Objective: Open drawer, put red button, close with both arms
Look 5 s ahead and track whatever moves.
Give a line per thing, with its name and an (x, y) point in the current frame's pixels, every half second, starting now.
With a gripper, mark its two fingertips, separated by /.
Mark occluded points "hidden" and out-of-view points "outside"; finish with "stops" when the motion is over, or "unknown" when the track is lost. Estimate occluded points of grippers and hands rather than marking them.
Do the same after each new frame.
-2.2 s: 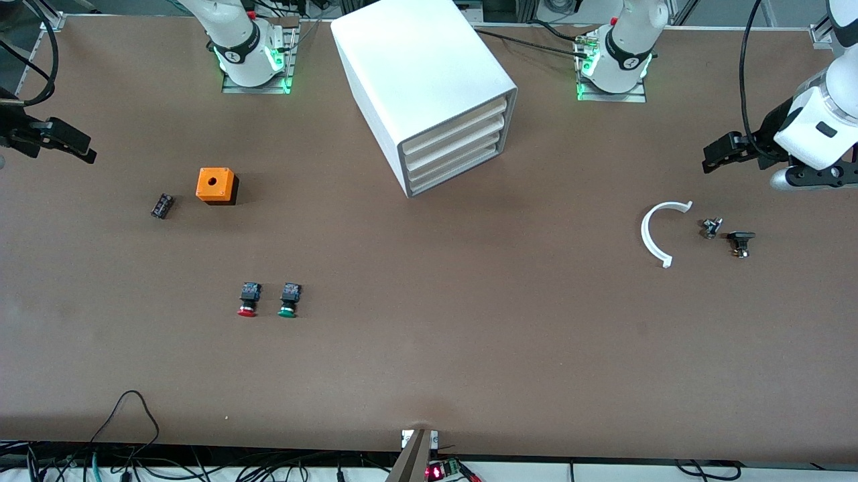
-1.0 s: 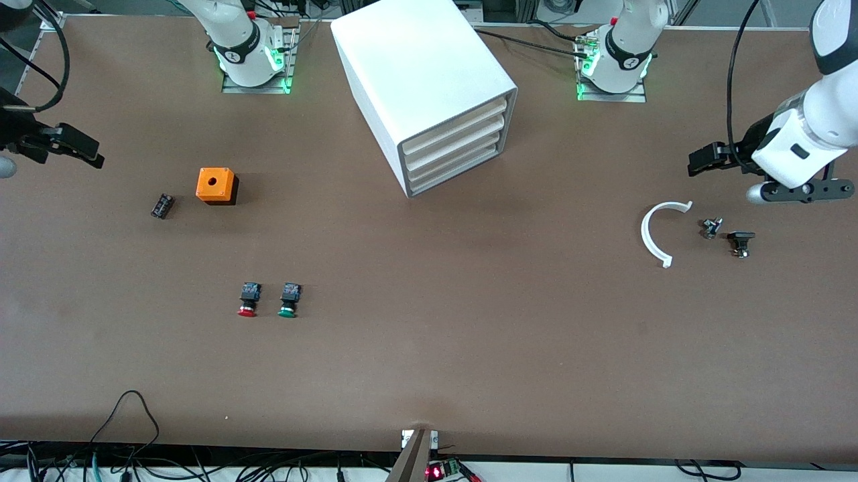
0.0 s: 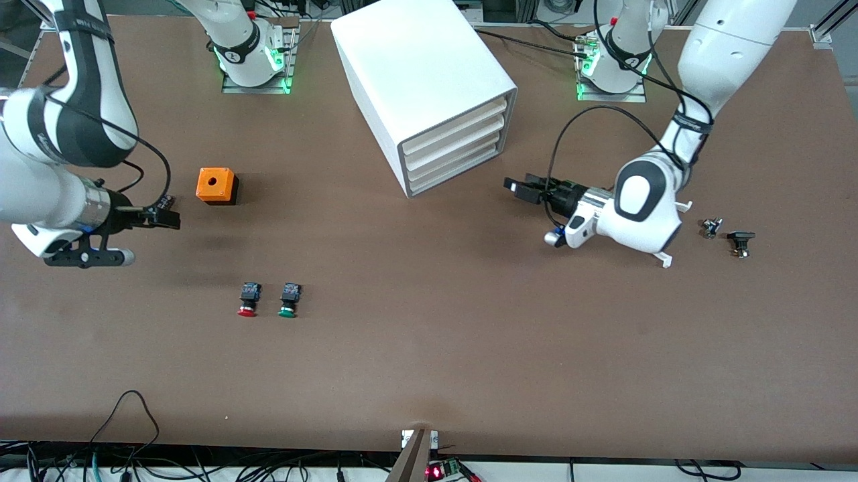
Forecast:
red push button: (249, 299) (249, 299) (249, 299) (249, 299) (249, 299) (248, 299) (246, 300) (243, 301) (230, 309) (265, 305) (351, 257)
white drawer: (438, 110) (438, 110) (438, 110) (452, 131) (468, 159) (472, 166) stops
robot's left gripper: (505, 181)/(524, 177) (472, 147)/(490, 151) (465, 134)/(480, 138) (473, 141)/(478, 143) (504, 184)/(510, 186) (544, 209)/(568, 222) (663, 198)/(706, 217) (712, 148)/(767, 158) (710, 154)/(764, 161) (723, 159)/(777, 163) (725, 160)/(779, 163)
robot's right gripper: (132, 225)/(176, 225) (155, 252)/(195, 252) (192, 275)/(229, 275) (212, 281)/(248, 280) (234, 284)/(269, 281) (221, 287)/(255, 286) (225, 288)/(258, 287) (234, 292)/(249, 291) (224, 299)/(240, 297) (229, 307)/(247, 300) (345, 268)/(358, 252)

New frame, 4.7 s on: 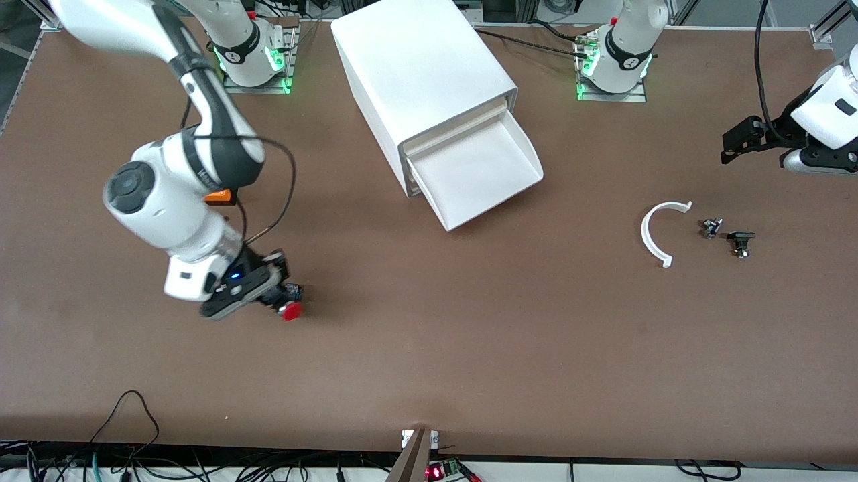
red push button: (282, 303) (390, 232) (455, 183) (463, 166) (465, 165) (467, 168) (468, 169) (468, 169) (468, 169) (468, 169) (463, 162)
robot's left gripper: (724, 159)/(778, 163) (726, 160)/(779, 163) (727, 160)/(781, 163) (727, 160)/(781, 163) (727, 161)/(781, 164) (729, 162)/(782, 164) (725, 164)/(778, 167) (713, 177)/(761, 178) (638, 222)/(675, 207) (565, 238)/(596, 220) (505, 212)/(535, 195)
robot's right gripper: (264, 303)/(281, 292) (382, 244)/(391, 227) (442, 203)/(442, 186) (450, 183)/(446, 168) (452, 186)/(448, 171) (461, 187)/(456, 159) (455, 201)/(457, 163) (391, 229)/(408, 189) (282, 239)/(330, 223) (169, 233)/(217, 240) (80, 213)/(130, 229)

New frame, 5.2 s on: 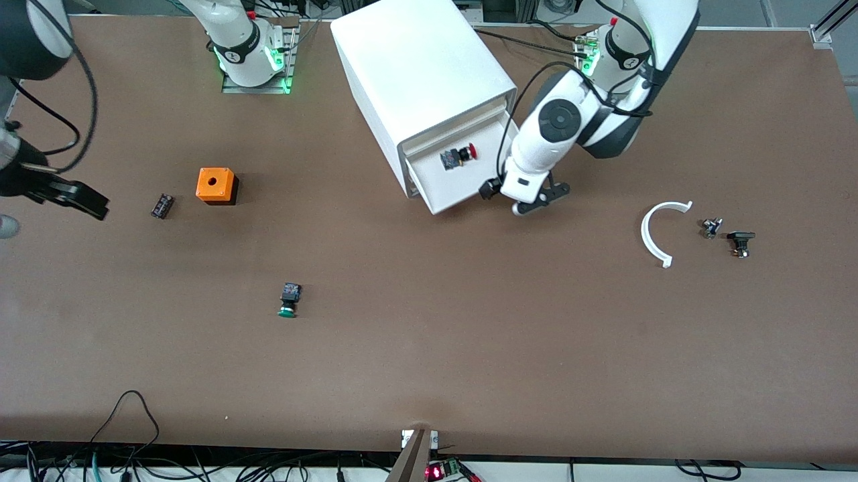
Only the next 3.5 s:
white drawer: (461, 150) (439, 111) stops
robot's left gripper: (488, 195)/(519, 181) (468, 157)/(501, 147) (472, 156)/(505, 146) (537, 218)/(566, 199) (619, 223)/(652, 205) (721, 179)/(766, 170) (717, 164)/(765, 155) (712, 166)/(760, 158)
robot's right gripper: (47, 200)/(102, 215) (19, 179)/(76, 189) (32, 159)/(87, 166) stops

